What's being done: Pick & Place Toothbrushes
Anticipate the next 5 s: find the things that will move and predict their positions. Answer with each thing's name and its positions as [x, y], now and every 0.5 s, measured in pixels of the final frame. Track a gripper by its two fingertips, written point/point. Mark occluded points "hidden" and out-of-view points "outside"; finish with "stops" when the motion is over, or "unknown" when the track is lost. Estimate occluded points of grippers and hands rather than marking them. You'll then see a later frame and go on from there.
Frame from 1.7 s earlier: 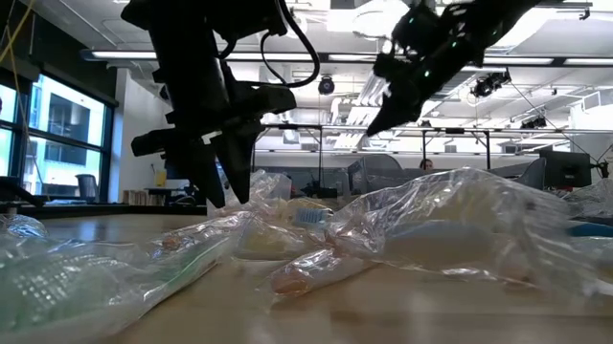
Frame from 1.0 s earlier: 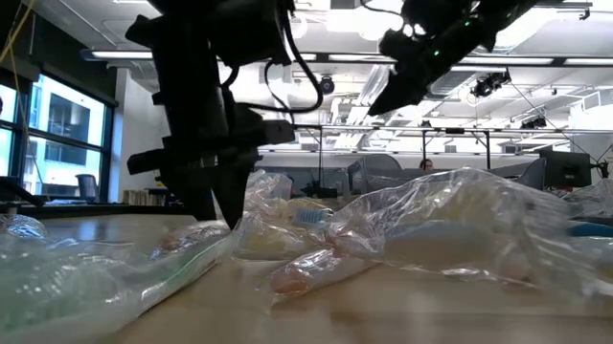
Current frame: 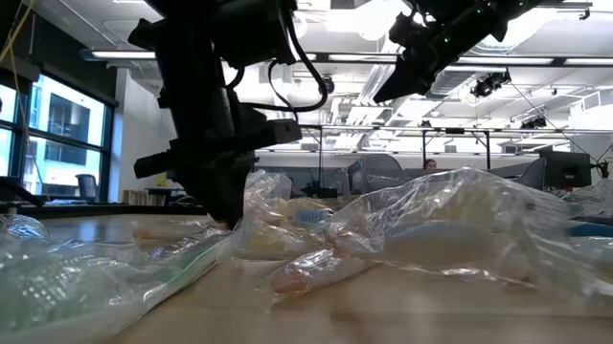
wrapped pink toothbrush: [207, 229] [221, 185] [248, 135] [268, 118] [275, 131] [271, 162] [268, 188] [266, 190] stops
robot's left gripper: [226, 243]/[227, 243] [238, 201]/[239, 201] [261, 123]/[261, 123] [284, 107]/[285, 107] [283, 130]/[284, 130] [282, 167]/[283, 167] [276, 180]/[278, 180] [275, 181]/[282, 180] [277, 183]/[289, 180] [286, 156]/[296, 152] [292, 128]/[303, 125]

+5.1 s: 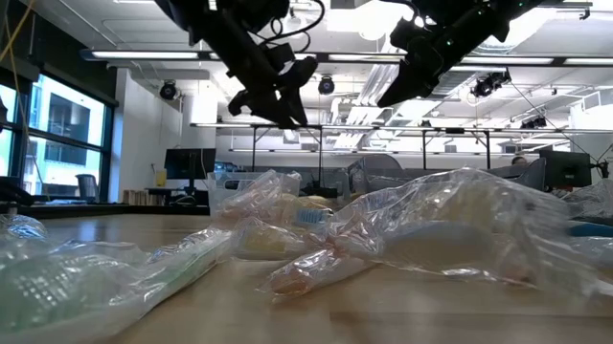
robot's left gripper: [294, 127]/[305, 124] [295, 126]/[306, 123] [298, 126]/[308, 122] [304, 120]/[312, 118] [291, 94]/[291, 94] [282, 95]/[282, 95] [266, 72]/[266, 72] [266, 72]/[266, 72] [259, 82]/[259, 82] [258, 85]/[258, 84] [253, 92]/[253, 92]
robot's right gripper: [380, 105]/[380, 105] [380, 105]/[380, 105] [380, 105]/[380, 105] [383, 109]/[383, 109] [397, 120]/[397, 120] [395, 93]/[395, 93] [407, 52]/[406, 52] [385, 8]/[385, 8] [410, 16]/[410, 16] [424, 108]/[421, 112] [466, 108]/[441, 132]

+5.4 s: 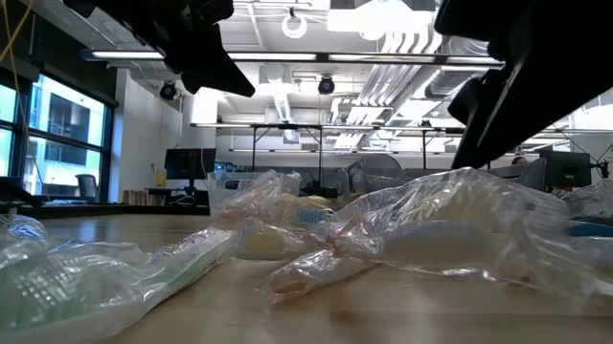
wrapped blue toothbrush: [460, 226] [458, 226] [447, 224] [429, 154] [410, 29] [384, 32] [368, 57] [360, 97] [384, 153] [400, 178] [409, 187]
robot's left gripper: [253, 92]/[253, 92] [253, 92]/[253, 92] [252, 93]/[252, 93] [251, 94]/[251, 94] [256, 87]/[256, 87] [251, 95]/[251, 95] [252, 96]/[252, 96] [257, 114]/[258, 114] [254, 120]/[254, 120] stops
robot's right gripper: [475, 155]/[454, 169] [458, 214]/[440, 220] [463, 246]/[449, 248] [453, 215]/[450, 216] [422, 22]/[421, 25] [393, 21]/[394, 23] [364, 62]/[365, 63] [363, 100]/[364, 101] [376, 161]/[377, 161] [382, 176]/[386, 176] [377, 159]/[388, 161]

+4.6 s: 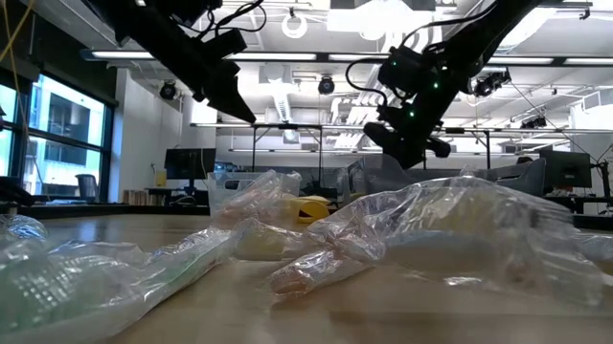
wrapped blue toothbrush: [402, 182] [410, 188] stops
robot's right gripper: [383, 175]/[389, 176] [374, 144]/[385, 149] [382, 72]/[387, 81] [403, 46]/[398, 60] [443, 47]/[440, 65] [457, 129]/[458, 134] [464, 158]/[464, 158] [460, 166]/[463, 167] [436, 179]/[455, 185] [461, 247]/[479, 245] [467, 241]/[469, 241]

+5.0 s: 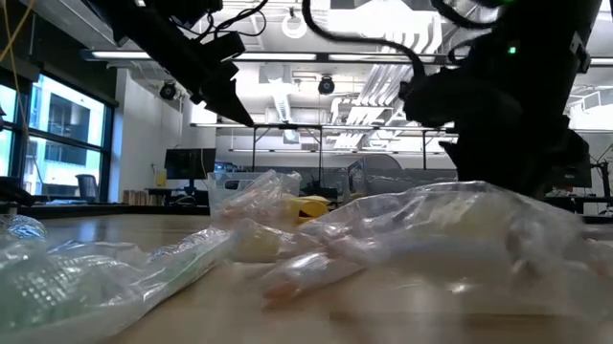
wrapped peach toothbrush: [512, 247] [476, 92] [386, 88] [357, 89] [352, 81] [342, 79] [332, 69] [312, 54] [296, 52] stops
wrapped pale blue toothbrush with yellow bristles: [448, 243] [404, 256] stops
wrapped orange toothbrush: [320, 269] [289, 276] stops
robot's left gripper: [252, 123]/[252, 123] [253, 122]/[253, 122] [253, 122]/[253, 122] [258, 112]/[258, 112] [281, 106]/[281, 106] [294, 88]/[294, 88] [295, 85]/[297, 80] [304, 65]/[307, 56] [306, 63]/[308, 53] [306, 60]/[307, 56] [307, 60]/[307, 59]
robot's right gripper: [467, 241]/[469, 241] [410, 101]/[411, 102] [358, 84]/[358, 85] [337, 79]/[337, 80] [338, 68]/[338, 69] [326, 66]/[326, 67] [319, 53]/[319, 54] [300, 35]/[300, 36] [286, 37]/[286, 38] stops

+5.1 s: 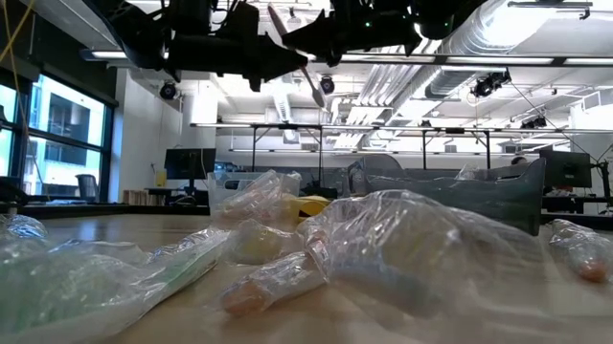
wrapped peach toothbrush: [296, 55] [296, 59] [296, 65] [285, 79] [268, 91] [257, 102] [250, 114] [242, 126] [246, 159] [246, 171] [246, 172]
robot's left gripper: [307, 60]/[307, 59] [306, 63]/[307, 62] [306, 70]/[306, 69] [300, 84]/[300, 84] [270, 97]/[271, 97] [263, 107]/[264, 107] [253, 114]/[254, 114] [249, 130]/[249, 130] [250, 157]/[251, 156] [250, 162]/[251, 162] [249, 163]/[252, 161]
robot's right gripper: [286, 39]/[286, 40] [286, 42]/[287, 44] [296, 51]/[298, 59] [337, 74]/[338, 80] [362, 105]/[362, 107] [366, 109]/[366, 110] [367, 110]/[367, 111] [367, 109]/[367, 111] [366, 108]/[366, 110] [366, 108]/[366, 110] [372, 128]/[372, 128]

